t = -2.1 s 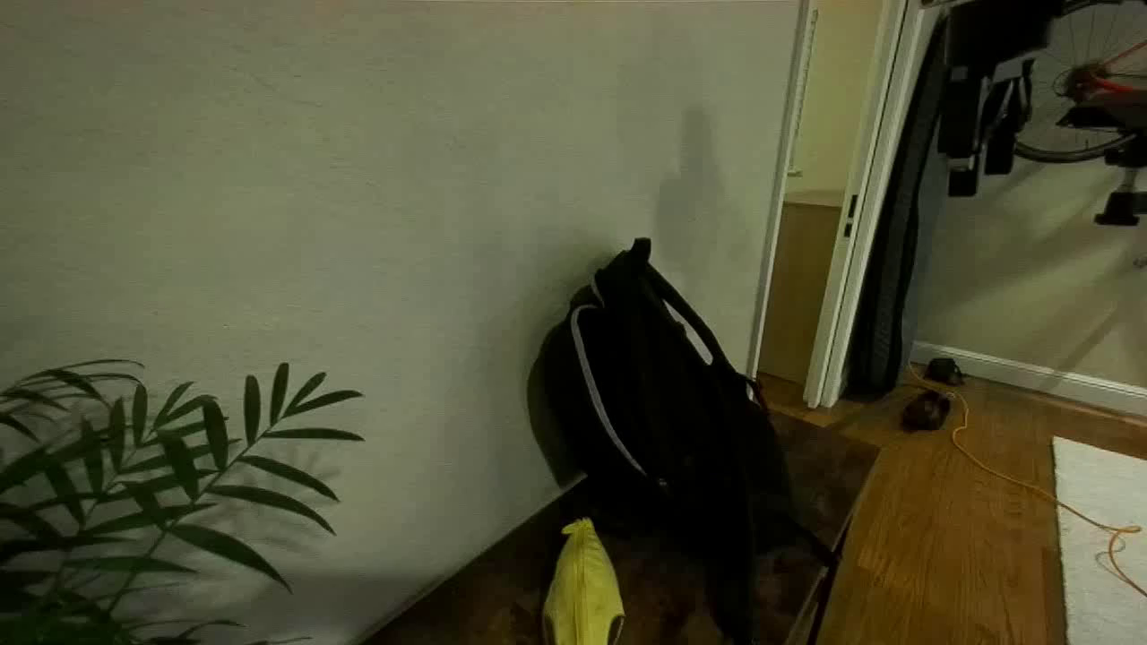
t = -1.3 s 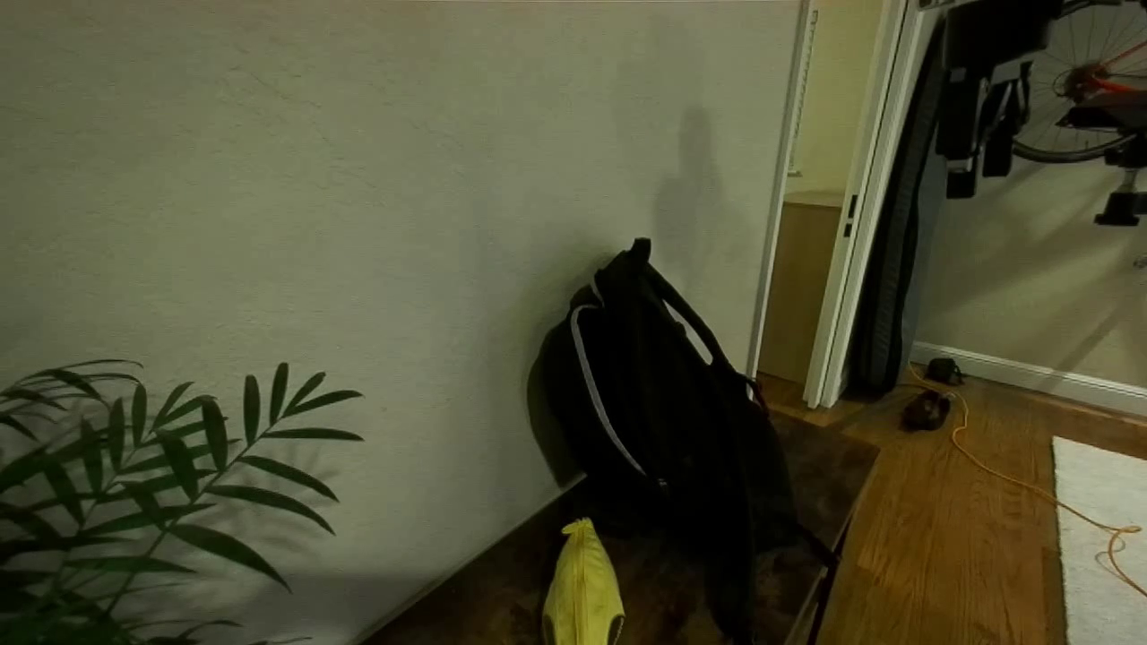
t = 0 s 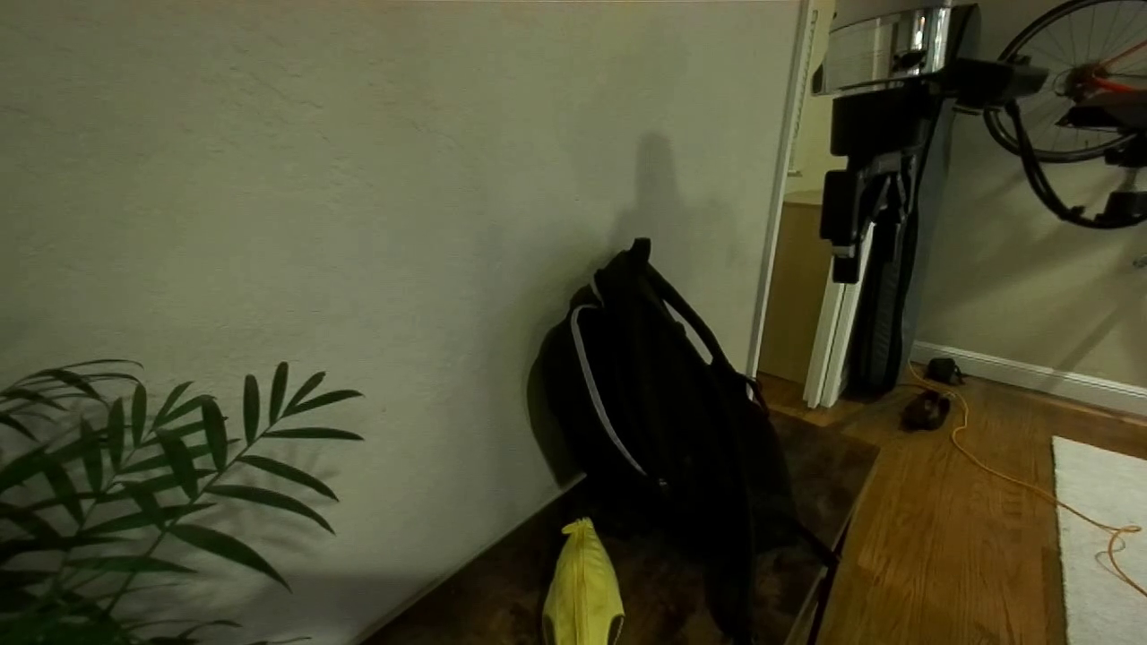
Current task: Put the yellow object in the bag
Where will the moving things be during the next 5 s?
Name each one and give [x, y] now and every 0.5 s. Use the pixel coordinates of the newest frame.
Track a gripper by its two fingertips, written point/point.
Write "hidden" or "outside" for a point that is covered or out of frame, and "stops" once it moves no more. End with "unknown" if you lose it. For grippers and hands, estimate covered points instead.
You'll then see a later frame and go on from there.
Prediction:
gripper: [880, 260]/[845, 280] [850, 294]/[804, 316] [800, 366]/[737, 390] [774, 382]/[710, 405] [769, 392]/[704, 412] [722, 433]/[651, 439] [680, 473]/[607, 479] [654, 506]/[581, 514] [643, 530]/[570, 536] [624, 548]/[551, 555] [624, 580]/[552, 591]

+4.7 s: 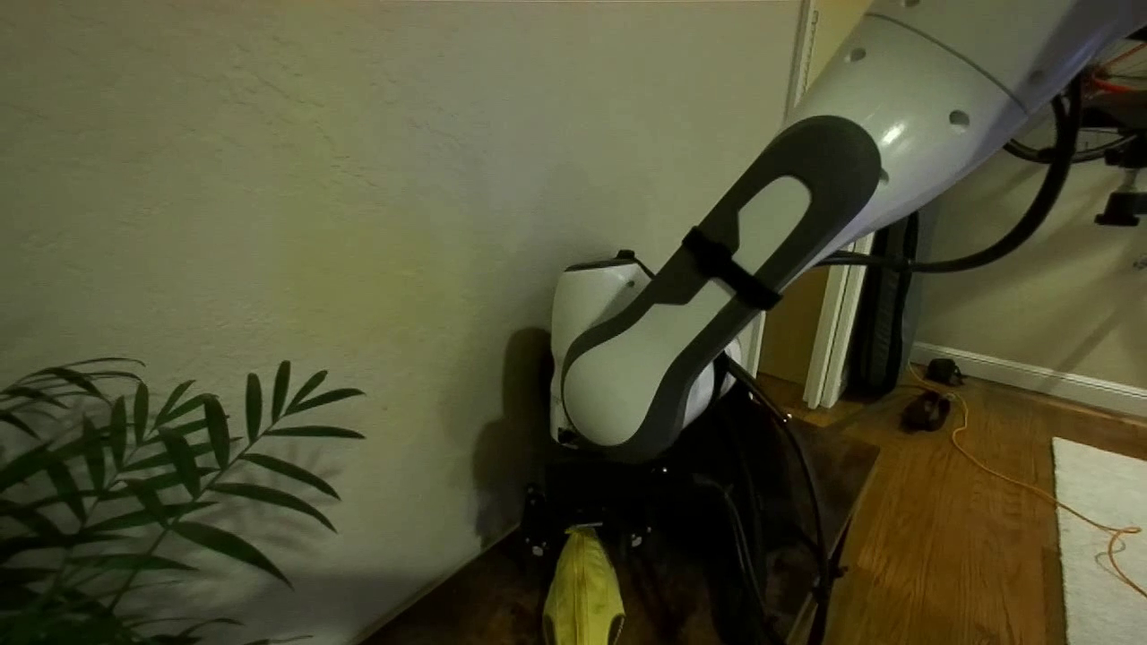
yellow pouch: [582, 597] [583, 597] [584, 599] [586, 601] [588, 602] [587, 603] [579, 605] [563, 609] [543, 606] [555, 565] [582, 511]
gripper: [622, 559]/[549, 566] [624, 585]/[551, 597] [626, 591]/[554, 607] [628, 591]/[557, 608] [631, 596]/[561, 613] [614, 602]/[566, 614] [596, 603]/[571, 609] [571, 606]/[551, 611] [548, 600]/[525, 607] [559, 538]/[536, 544] [588, 468]/[565, 473]

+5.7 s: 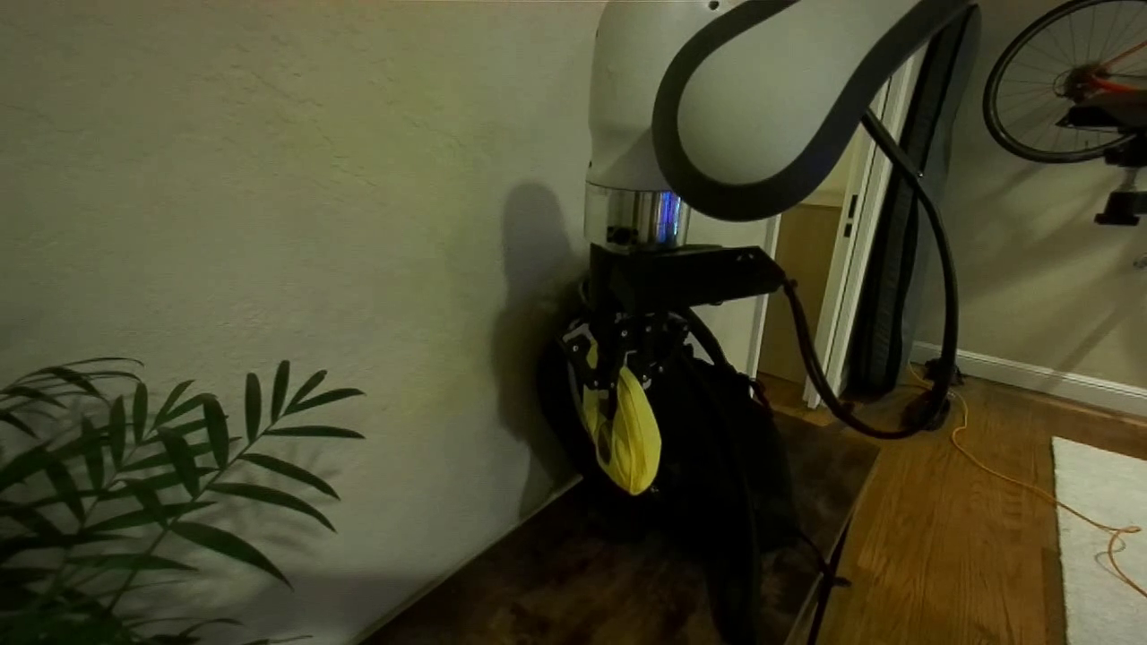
yellow pouch: [624, 430] [616, 414] [606, 413] [596, 418] [588, 435] [585, 433] [599, 409] [610, 399] [614, 402] [619, 404] [631, 417]
black backpack: [665, 419] [669, 417] [673, 416] [676, 416] [677, 417] [678, 417] [683, 414] [687, 412] stops
gripper: [627, 407]/[608, 412] [621, 392]/[603, 396] [605, 395]/[586, 399] [606, 390]/[589, 393] [596, 421]/[578, 423] [594, 418]/[576, 420] [609, 391]/[592, 393] [614, 369]/[599, 373] [609, 369]/[596, 378] [609, 365]/[598, 376] [615, 366]/[606, 378]

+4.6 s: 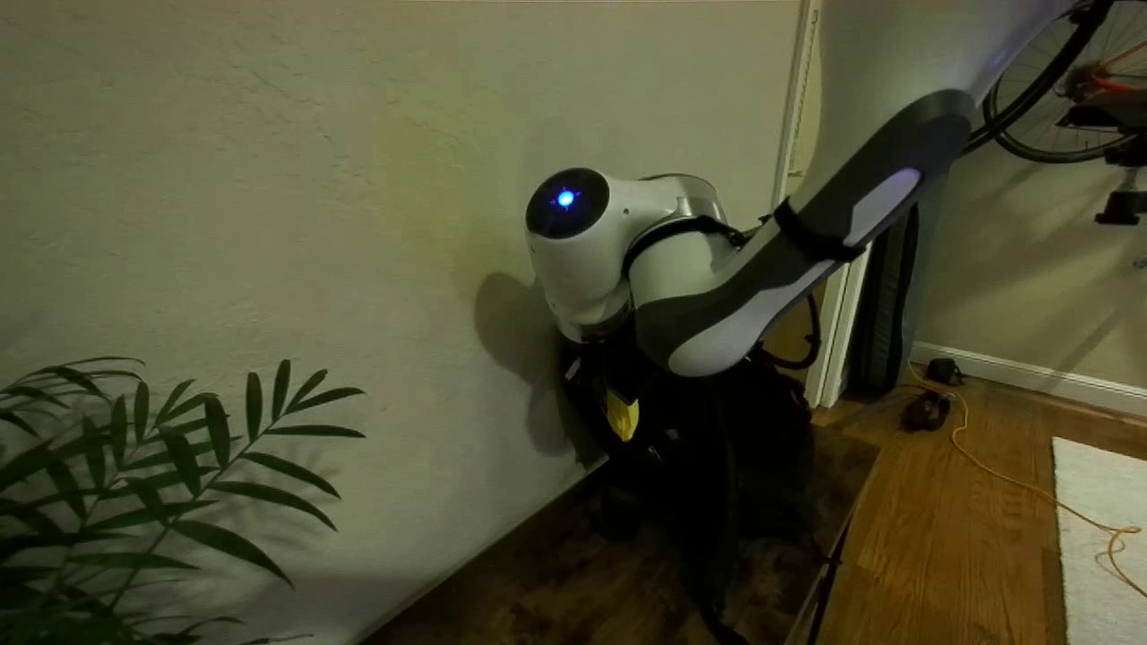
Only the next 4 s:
yellow pouch: [620, 405] [633, 419] [642, 428] [647, 433] [651, 437] stops
gripper: [611, 364]/[600, 376] [617, 365]/[607, 379] [624, 351]/[600, 386] [630, 343]/[599, 391] [627, 319]/[602, 370] [609, 341]/[577, 392] [586, 349]/[539, 391] [596, 344]/[535, 376] [615, 351]/[550, 382]

